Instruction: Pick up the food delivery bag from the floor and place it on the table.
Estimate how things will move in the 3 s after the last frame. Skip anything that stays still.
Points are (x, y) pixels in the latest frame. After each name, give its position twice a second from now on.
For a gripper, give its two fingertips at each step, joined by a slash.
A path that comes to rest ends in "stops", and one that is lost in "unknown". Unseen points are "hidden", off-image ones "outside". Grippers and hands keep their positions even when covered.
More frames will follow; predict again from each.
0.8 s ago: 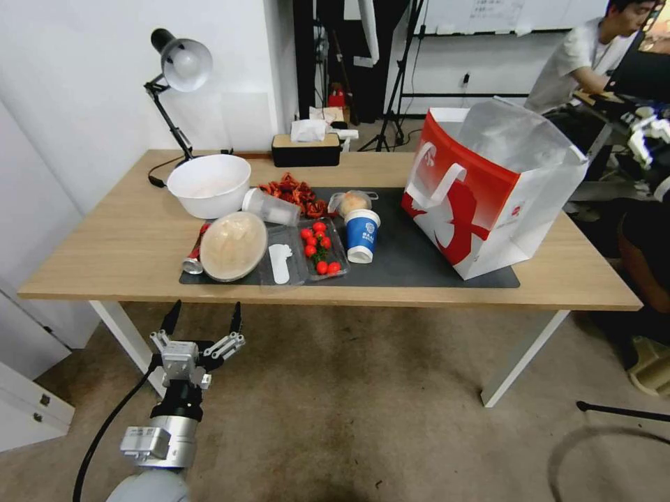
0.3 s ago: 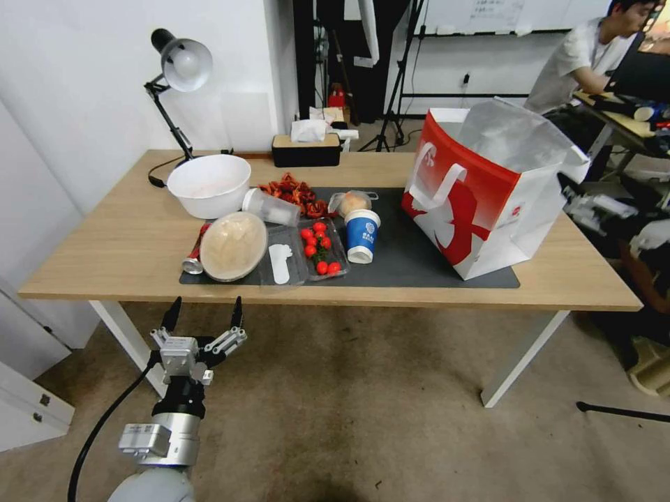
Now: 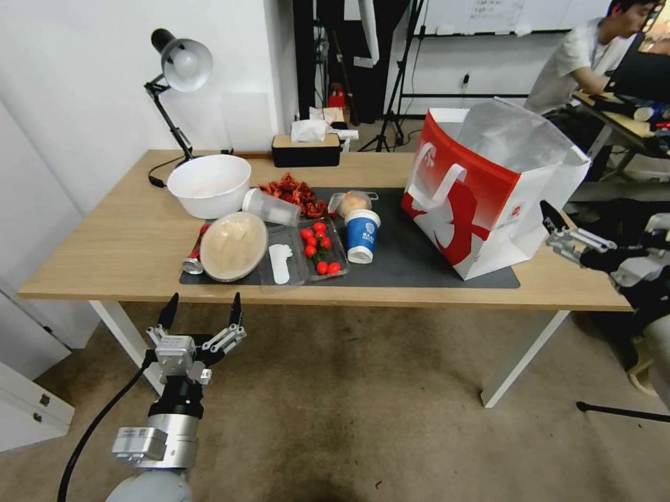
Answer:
robot's left gripper: (180, 294)/(239, 293) (183, 294)/(243, 294) (187, 296)/(247, 297) (186, 301)/(246, 301) (200, 307)/(258, 308) (202, 302)/(260, 303) (200, 300)/(258, 299)
robot's right gripper: (615, 203)/(545, 203) (612, 261)/(535, 262) (559, 275)/(489, 275) (503, 287)/(440, 289) (460, 287)/(403, 293) (446, 292)/(390, 299) (446, 296)/(390, 303)

